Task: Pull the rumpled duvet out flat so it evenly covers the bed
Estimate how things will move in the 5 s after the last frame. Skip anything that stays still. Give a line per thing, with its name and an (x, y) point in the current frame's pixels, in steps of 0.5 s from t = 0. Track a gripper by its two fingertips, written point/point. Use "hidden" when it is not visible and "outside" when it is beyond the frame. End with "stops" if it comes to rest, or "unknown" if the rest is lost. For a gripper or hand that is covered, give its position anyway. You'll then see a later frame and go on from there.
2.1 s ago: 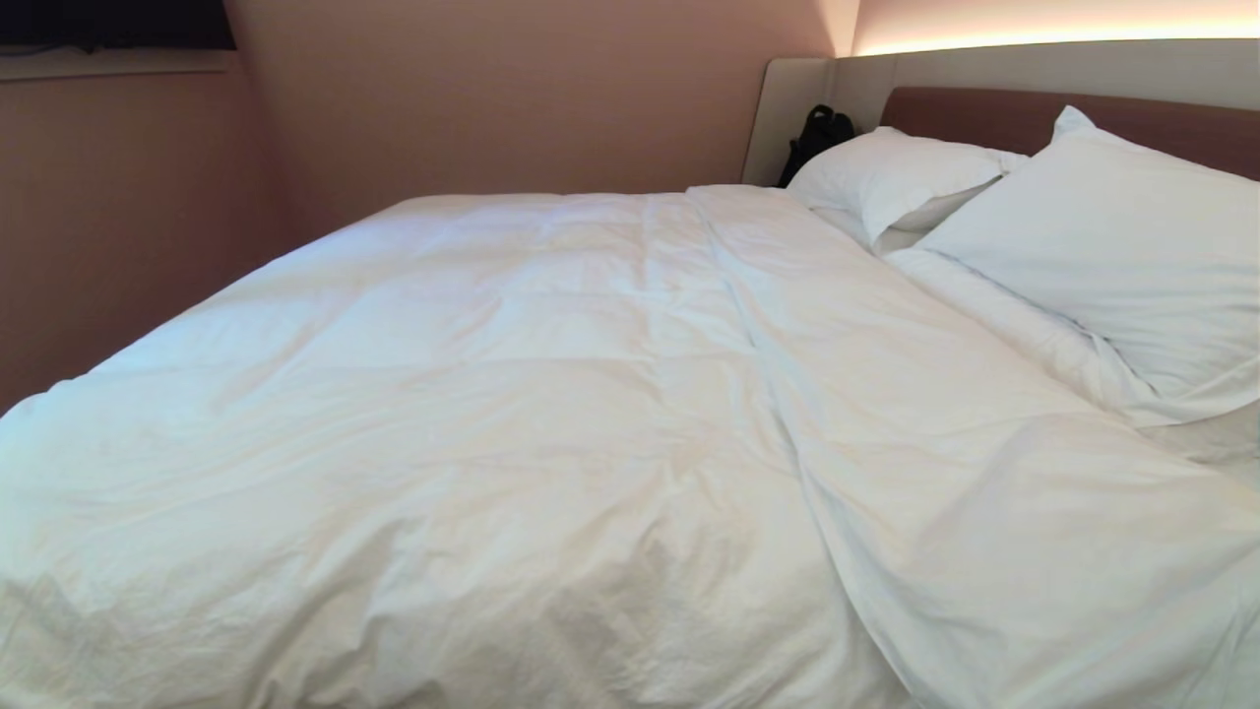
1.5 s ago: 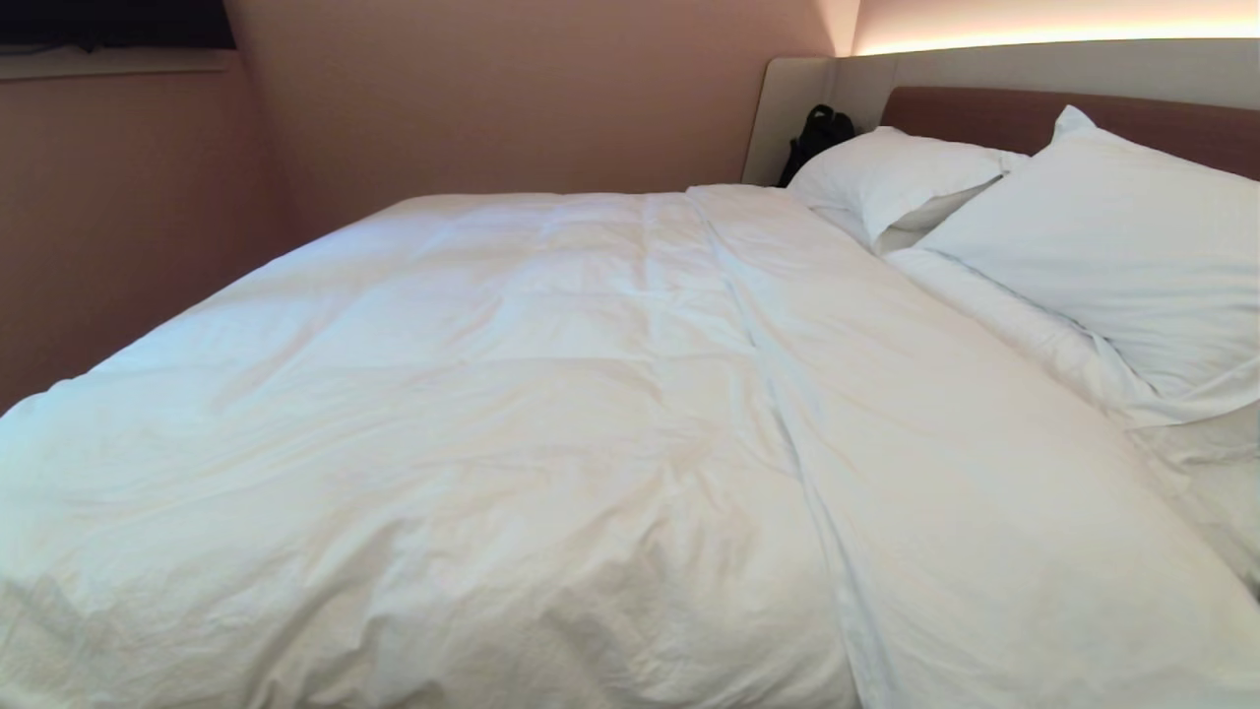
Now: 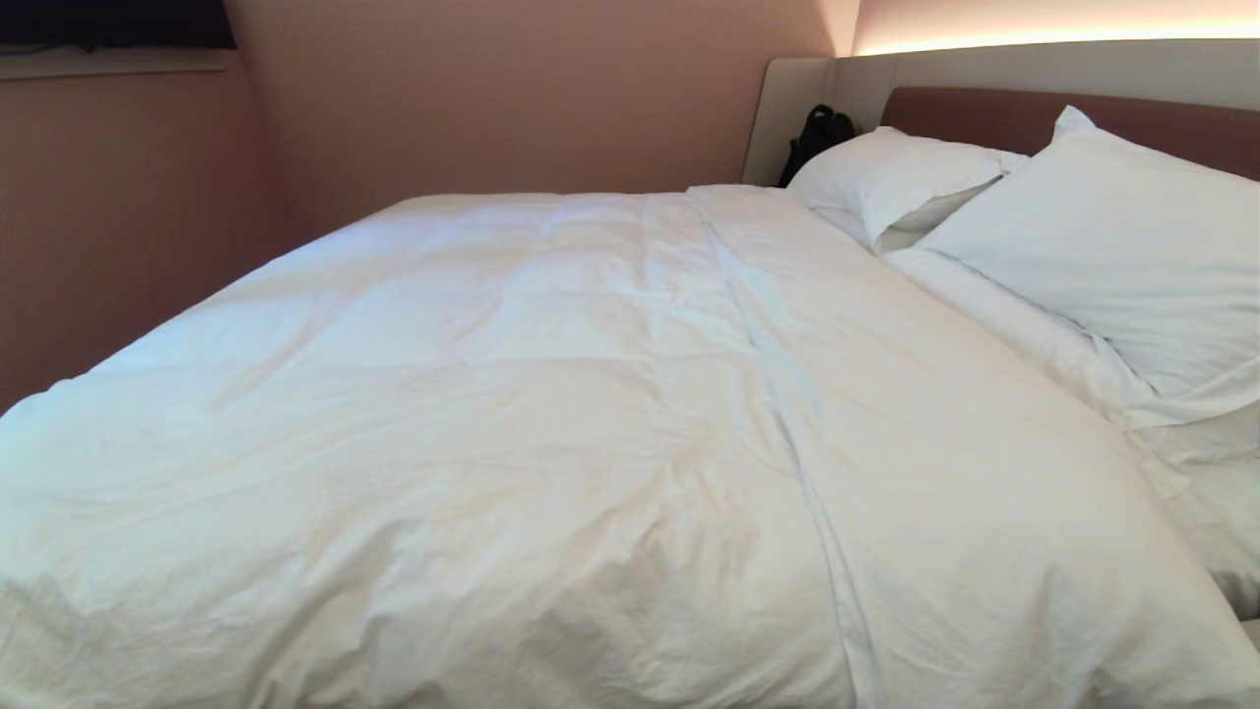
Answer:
robot's right gripper: outside outside (1240, 618)/(1240, 618) (1213, 608)/(1213, 608) (1196, 607)/(1197, 607) (1181, 613)/(1182, 613) (1147, 662)/(1148, 662) (1143, 666)/(1143, 666) (1147, 684)/(1147, 684) (1154, 695)/(1154, 695) (1184, 682)/(1185, 682)

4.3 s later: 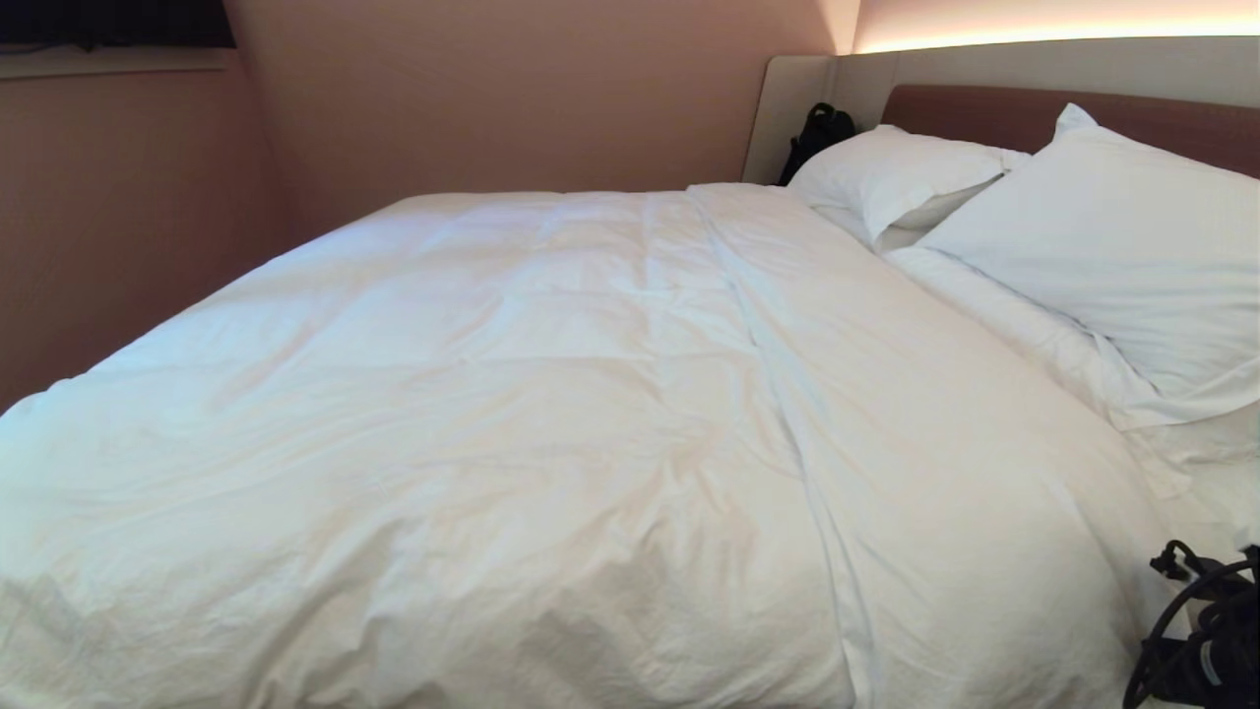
robot's right gripper: (1149, 691)/(1149, 691) (1169, 693)/(1169, 693) (1214, 658)/(1214, 658) (1207, 634)/(1208, 634) (1149, 583)/(1150, 583) (1160, 577)/(1161, 577) (1250, 566)/(1250, 566) outside outside outside outside

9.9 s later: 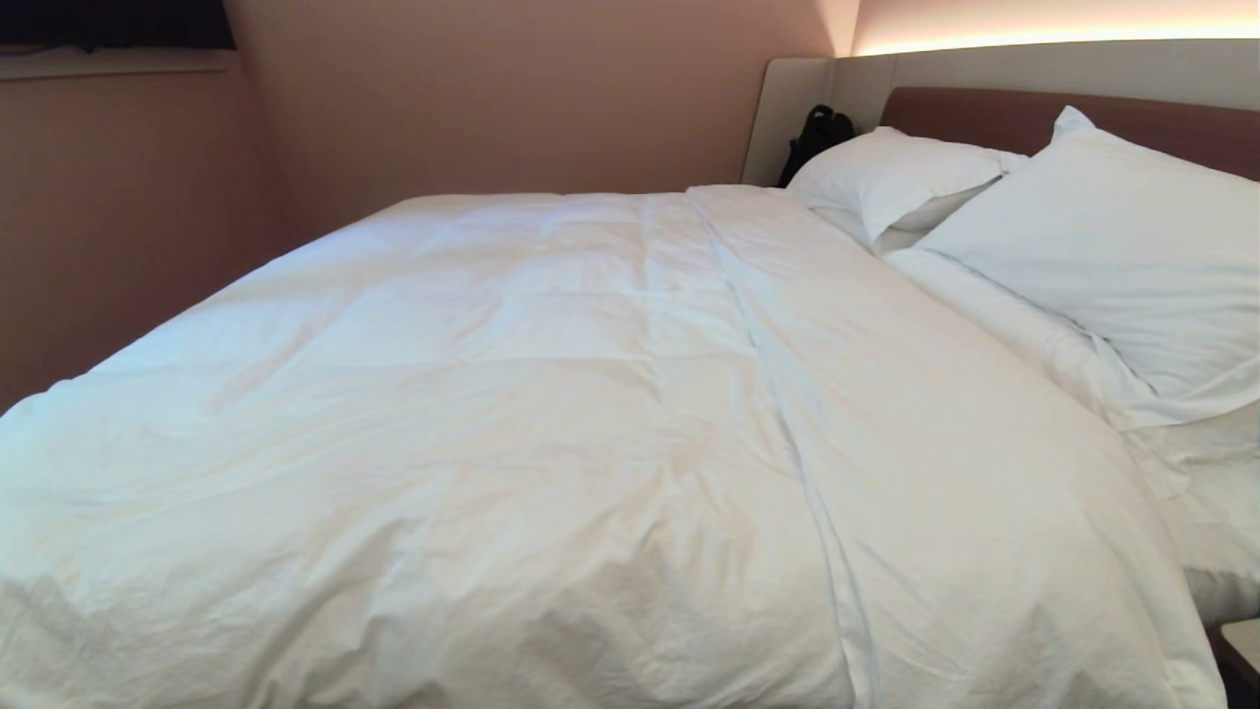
white duvet: (601, 479) (603, 478) (635, 476) (669, 474) (699, 471) (730, 468) (742, 467) stops

